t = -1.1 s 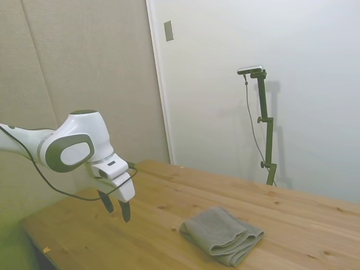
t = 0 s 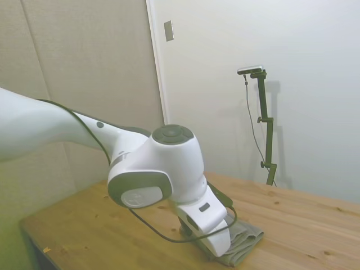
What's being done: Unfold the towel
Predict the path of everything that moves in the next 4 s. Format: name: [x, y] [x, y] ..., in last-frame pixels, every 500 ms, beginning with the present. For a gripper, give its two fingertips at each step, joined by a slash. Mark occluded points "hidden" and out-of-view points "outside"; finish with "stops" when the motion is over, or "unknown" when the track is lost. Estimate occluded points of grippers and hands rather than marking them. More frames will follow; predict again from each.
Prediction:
gray towel: [222, 235] [222, 235] [222, 235] [222, 235] [222, 235] [222, 234] [213, 224] [202, 223] [202, 226]
gripper: [214, 259]/[194, 236] [222, 256]/[201, 232] [222, 259]/[203, 234] [224, 261]/[206, 238] [219, 256]/[209, 243] [215, 242]/[214, 241] [184, 191]/[184, 191] [155, 188]/[155, 188] [155, 195]/[155, 195]

